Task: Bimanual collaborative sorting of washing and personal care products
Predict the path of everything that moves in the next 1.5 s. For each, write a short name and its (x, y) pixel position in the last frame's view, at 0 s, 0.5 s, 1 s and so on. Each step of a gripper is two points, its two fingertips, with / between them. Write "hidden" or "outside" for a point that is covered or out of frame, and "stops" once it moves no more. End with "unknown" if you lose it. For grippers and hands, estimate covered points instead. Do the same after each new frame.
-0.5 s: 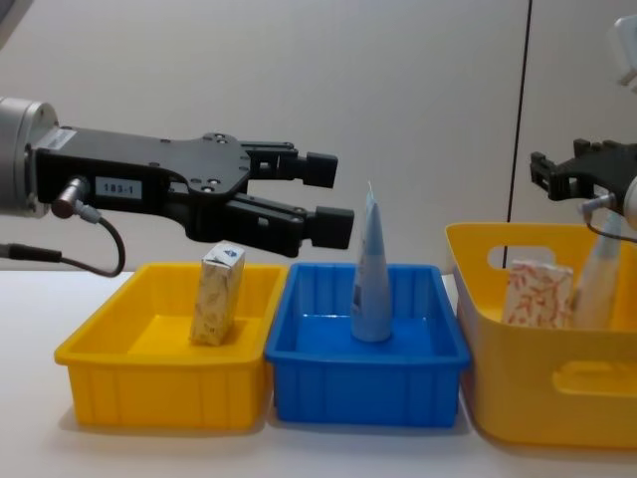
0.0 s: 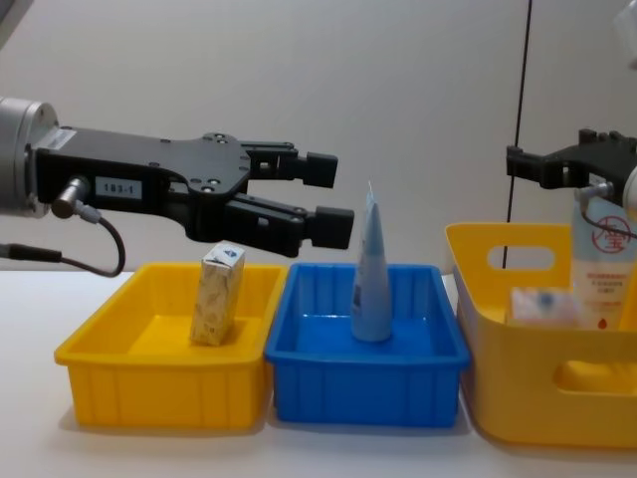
red-patterned white tissue pack: (543, 333) (545, 373) stops
right gripper: (512, 160)/(585, 141) (508, 150)/(579, 139) (513, 156)/(577, 151) (515, 169)/(575, 164)

